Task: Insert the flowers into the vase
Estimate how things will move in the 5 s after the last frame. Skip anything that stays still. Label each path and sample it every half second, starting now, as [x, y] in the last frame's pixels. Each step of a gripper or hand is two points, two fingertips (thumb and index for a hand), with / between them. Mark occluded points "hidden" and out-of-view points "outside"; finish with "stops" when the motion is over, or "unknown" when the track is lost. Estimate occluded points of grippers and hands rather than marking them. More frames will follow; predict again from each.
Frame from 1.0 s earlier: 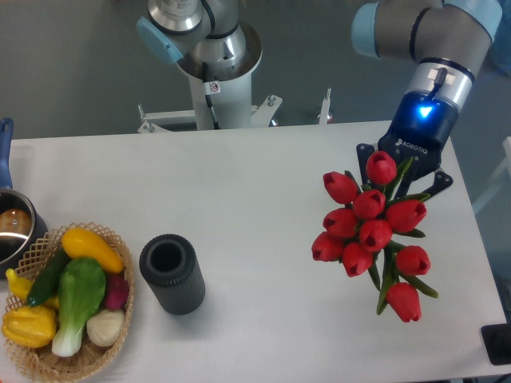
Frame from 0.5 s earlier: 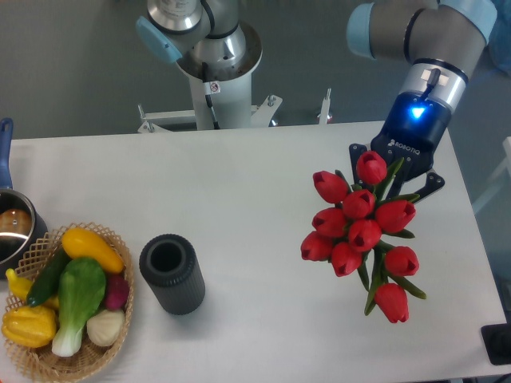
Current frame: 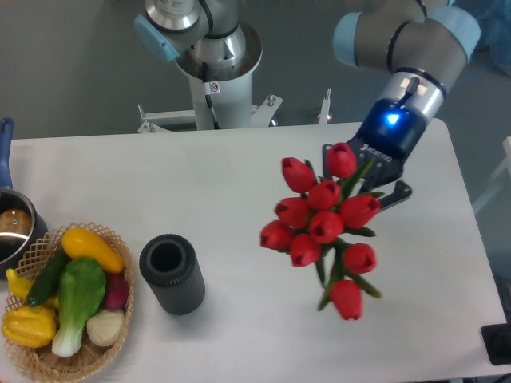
red tulip bouquet: [324, 225] [256, 216] [201, 205] [157, 201] [140, 209] [122, 218] [121, 227] [125, 229] [130, 231] [139, 237] [150, 241]
gripper: [337, 230]/[323, 222] [286, 230]/[273, 219] [221, 229]/[210, 217] [183, 225]/[174, 211] [164, 224]/[156, 210] [149, 243]/[142, 228] [146, 248]/[139, 234] [146, 244]/[139, 231] [151, 253]/[145, 241] [159, 260]/[153, 248] [170, 266]/[164, 254]

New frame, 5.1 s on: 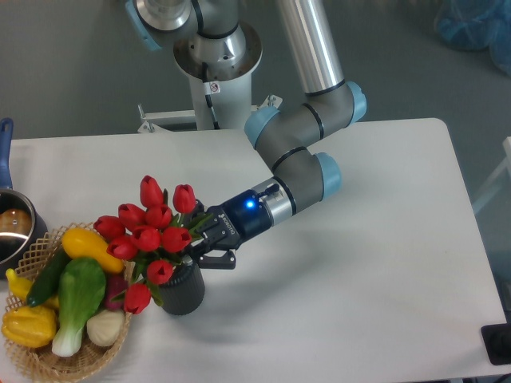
red tulip bouquet: [151, 242] [154, 241] [151, 237] [145, 242] [142, 258] [144, 260] [145, 258] [146, 257] [151, 257] [174, 255] [185, 253]
dark ribbed cylindrical vase: [172, 274] [171, 277] [171, 278] [171, 278] [170, 278] [169, 278] [169, 278] [170, 278] [174, 278] [187, 274] [194, 273]
human hand: outside outside outside outside outside outside outside outside [191, 344]/[151, 302] [211, 347]/[171, 311] [200, 375]/[166, 348]
gripper: [170, 266]/[163, 254] [172, 266]/[165, 254] [174, 267]/[166, 253] [169, 265]/[162, 252] [170, 266]/[161, 251] [176, 271]/[161, 245] [201, 273]/[174, 231] [239, 267]/[208, 230] [339, 261]/[297, 231] [431, 204]/[381, 189] [472, 126]/[421, 120]

